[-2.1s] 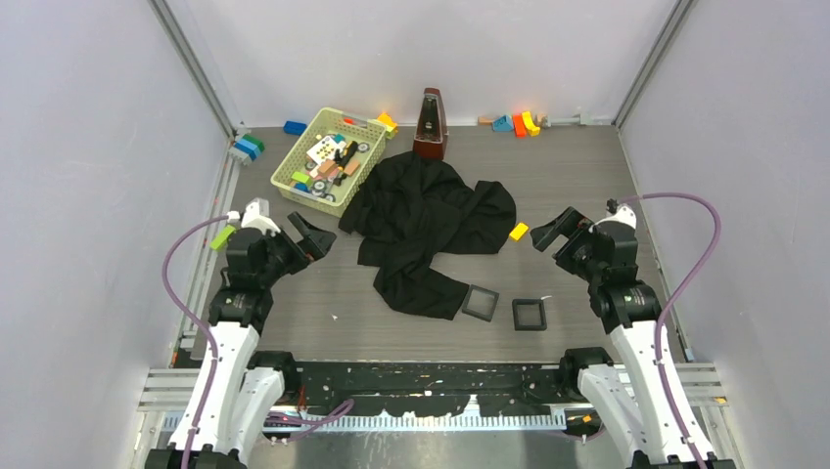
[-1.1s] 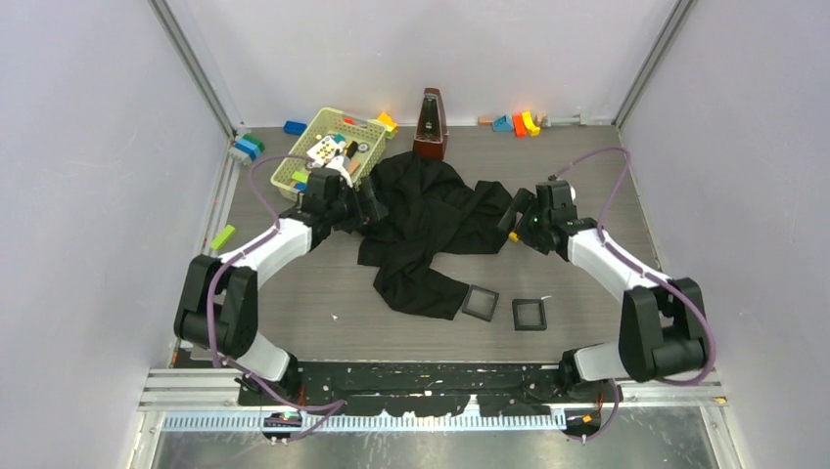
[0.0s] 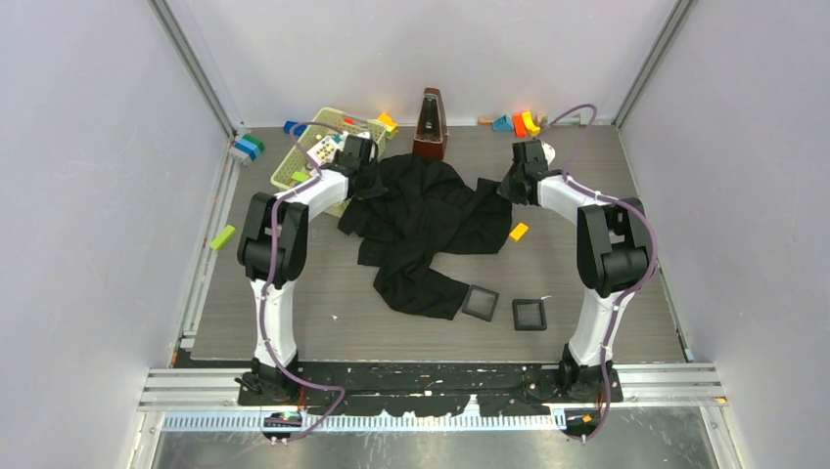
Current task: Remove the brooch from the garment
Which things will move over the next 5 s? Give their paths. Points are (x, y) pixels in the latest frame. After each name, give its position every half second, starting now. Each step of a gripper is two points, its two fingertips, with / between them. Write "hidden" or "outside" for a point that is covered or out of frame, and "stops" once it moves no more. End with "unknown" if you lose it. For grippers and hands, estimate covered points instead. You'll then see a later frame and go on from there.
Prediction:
black garment: (423, 225) (412, 211) (395, 189) (382, 171) (377, 168) (408, 167) (400, 124) (389, 137) (401, 194) (399, 223) (399, 228)
robot's left gripper: (383, 193)/(383, 192) (344, 162)/(344, 162) (234, 153)/(234, 153) (170, 78)/(171, 78) (124, 123)/(124, 123) (198, 83)/(198, 83) (192, 41)/(192, 41) (296, 228)/(296, 227) (281, 256)/(282, 256) (245, 258)/(255, 248) (306, 210)/(339, 201)
robot's right gripper: (503, 194)/(503, 194) (519, 149)/(519, 149) (557, 77)/(557, 77) (568, 13)/(568, 13) (595, 23)/(595, 23) (582, 6)/(582, 6) outside (484, 215)/(484, 215) (502, 248)/(502, 248) (483, 284)/(492, 285) (470, 217)/(495, 220)

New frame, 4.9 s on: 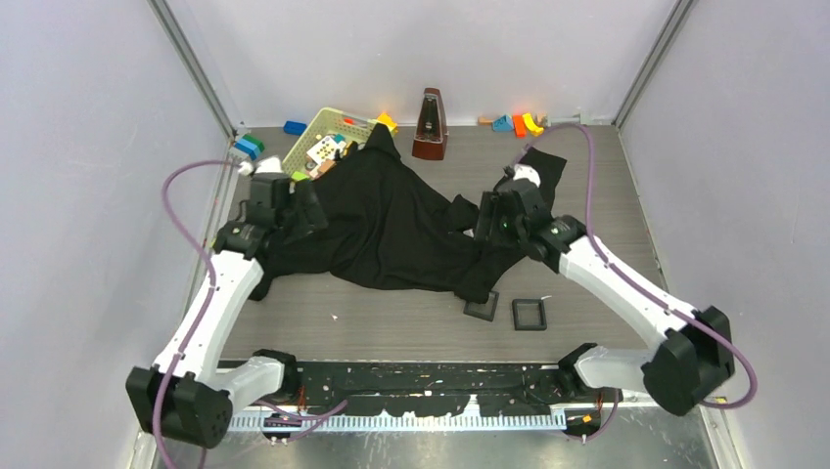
black garment: (399, 228) (399, 228) (399, 228) (400, 227) (403, 222) (405, 220) (405, 220) (405, 220) (405, 220) (405, 210) (412, 209)
robot's left gripper: (286, 228)/(319, 215) (337, 195)/(374, 192) (339, 156)/(372, 152) (363, 152)/(389, 149) (369, 146)/(370, 146) (353, 116)/(353, 116) (353, 133)/(375, 131) (368, 149)/(387, 147) (373, 151)/(374, 151) (358, 123)/(358, 123) (288, 164)/(288, 164)
robot's right gripper: (476, 229)/(501, 232) (469, 205)/(493, 211) (458, 207)/(465, 209) (464, 201)/(464, 201) (472, 197)/(472, 197) (477, 192)/(477, 192) (477, 192)/(477, 192) (477, 192)/(477, 192) (477, 192)/(477, 192) (472, 176)/(472, 176) (456, 165)/(456, 165)

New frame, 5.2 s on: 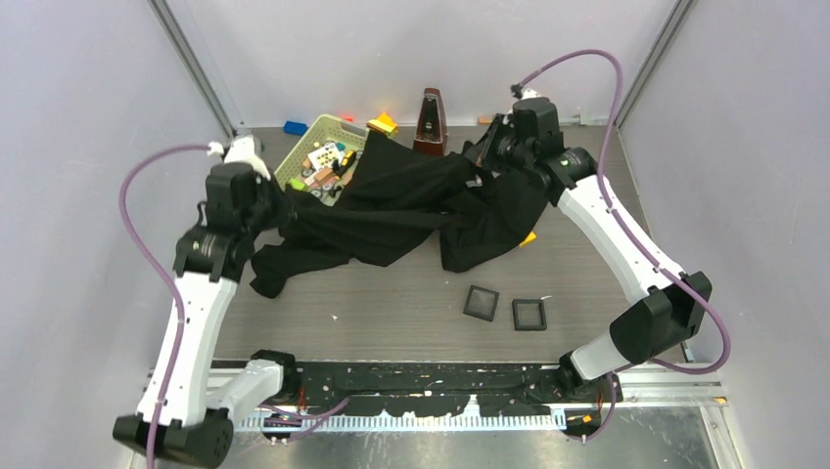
black garment: (415, 210) (437, 201) (424, 232) (420, 239) (415, 245) (416, 247) (416, 250) (409, 254) (405, 254) (408, 256) (411, 258)
round brooch: hidden (466, 209) (462, 214) (462, 214) (462, 215) (469, 225) (468, 237) (446, 248) (436, 252) (443, 253) (450, 254)
black square frame: (481, 303) (481, 303) (481, 303) (481, 303) (481, 303) (481, 303) (481, 303) (481, 303) (486, 304) (514, 308) (539, 312)
black square frame: (529, 315) (529, 315) (529, 315) (529, 315) (529, 315) (529, 315) (529, 315) (529, 315) (533, 316) (552, 322) (569, 328)
robot's left gripper: (292, 200)/(292, 200) (357, 311)/(357, 311) (396, 327)/(412, 332) (378, 251)/(408, 255) (385, 210)/(414, 215) (399, 211)/(425, 221) (416, 234)/(416, 234) (372, 220)/(372, 220) (362, 222)/(362, 222) (366, 230)/(366, 230) (372, 242)/(380, 242)
robot's right gripper: (470, 154)/(470, 154) (504, 119)/(505, 119) (478, 186)/(508, 200) (457, 218)/(486, 227) (471, 238)/(471, 238) (493, 262)/(494, 262) (499, 275)/(500, 275) (467, 272)/(467, 272) (452, 300)/(466, 300) (478, 298)/(495, 299) (494, 291)/(509, 294)

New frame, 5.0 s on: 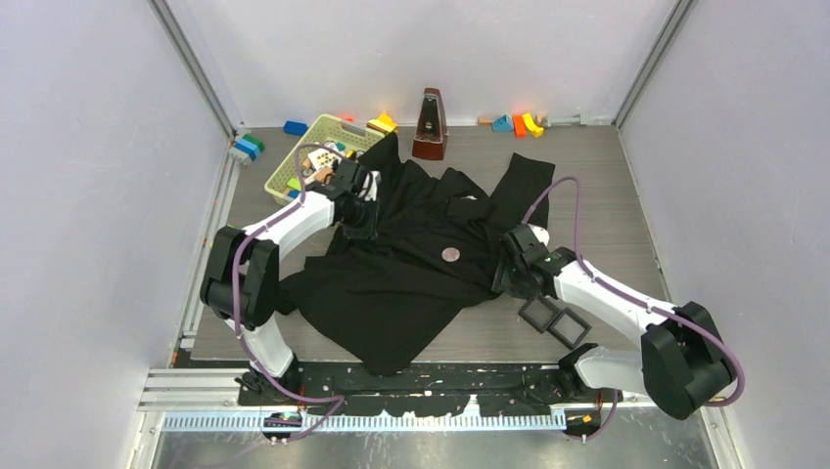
black garment: (411, 258) (411, 259) (411, 259) (411, 258) (411, 254) (410, 251) (410, 251) (407, 252) (400, 254) stops
robot's left gripper: (373, 242)/(378, 242) (376, 250)/(396, 259) (367, 299)/(389, 306) (345, 317)/(361, 318) (314, 303)/(326, 298) (317, 278)/(331, 274) (366, 257)/(385, 260) (382, 251)/(401, 257) (388, 247)/(410, 254) (424, 241)/(446, 250) (441, 245)/(460, 256)
robot's right gripper: (495, 289)/(512, 294) (476, 305)/(492, 307) (472, 257)/(500, 259) (471, 244)/(503, 250) (467, 253)/(494, 258) (468, 256)/(494, 260) (462, 252)/(487, 255) (474, 255)/(474, 255) (466, 239)/(466, 239) (462, 242)/(462, 242) (481, 250)/(495, 253)

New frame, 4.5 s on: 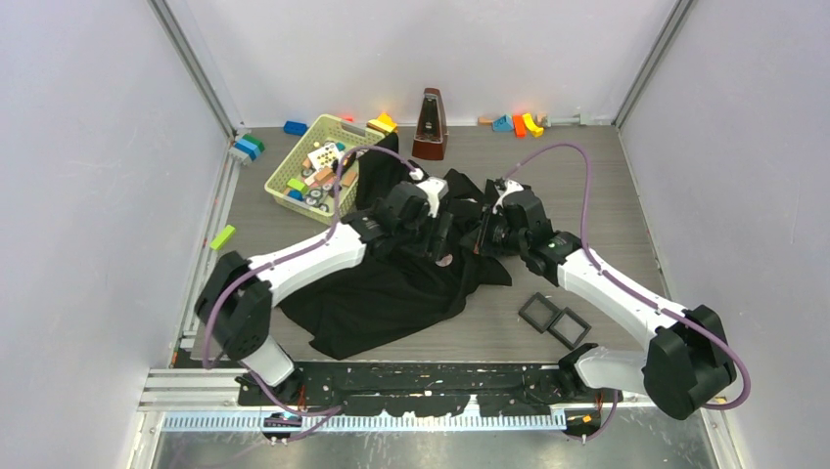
robot's left gripper: (425, 241)/(448, 250) (441, 246)/(460, 257) (440, 256)/(450, 262) (435, 247)/(436, 247) (422, 249)/(432, 252) (428, 248)/(440, 249) (423, 236)/(438, 238) (404, 241)/(420, 243) (402, 238)/(418, 240) (423, 234)/(437, 235) (437, 238)/(451, 241)
robot's right gripper: (463, 242)/(463, 242) (481, 249)/(496, 253) (483, 252)/(502, 258) (477, 254)/(496, 259) (456, 252)/(481, 258) (445, 256)/(474, 264) (423, 269)/(455, 265) (450, 272)/(457, 271) (464, 257)/(464, 257) stops

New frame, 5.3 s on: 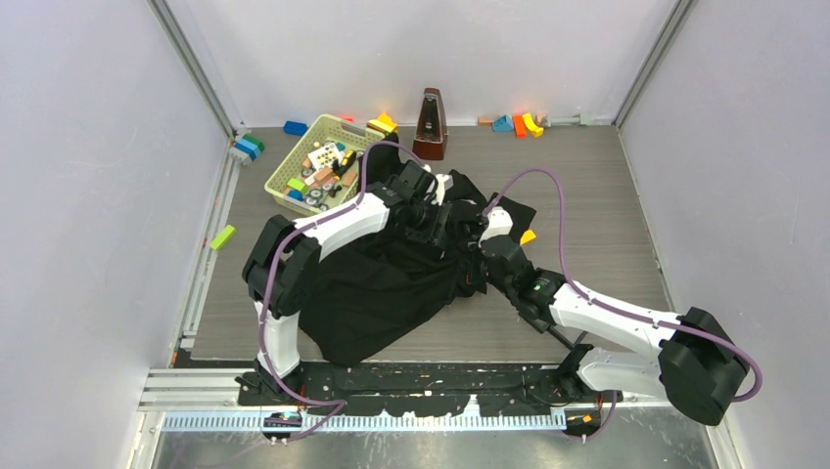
round brooch: (442, 251) (437, 254) (417, 245) (408, 246) (408, 244) (404, 242) (400, 230) (395, 221) (407, 211) (415, 213) (416, 215)
robot's left gripper: (435, 244)/(447, 247) (436, 249)/(436, 249) (414, 241)/(414, 241) (404, 241)/(404, 241) (404, 240)/(404, 240) (400, 240)/(400, 240) (397, 229)/(397, 229) (387, 217)/(387, 217) (403, 210)/(403, 210) (410, 213)/(410, 213) (411, 216)/(411, 216)
robot's right gripper: (462, 259)/(462, 259) (461, 264)/(461, 264) (452, 275)/(464, 274) (440, 260)/(468, 262) (423, 242)/(447, 251) (419, 241)/(441, 250) (429, 241)/(452, 248) (439, 243)/(463, 246) (435, 237)/(459, 236) (436, 243)/(459, 239) (431, 245)/(452, 240)

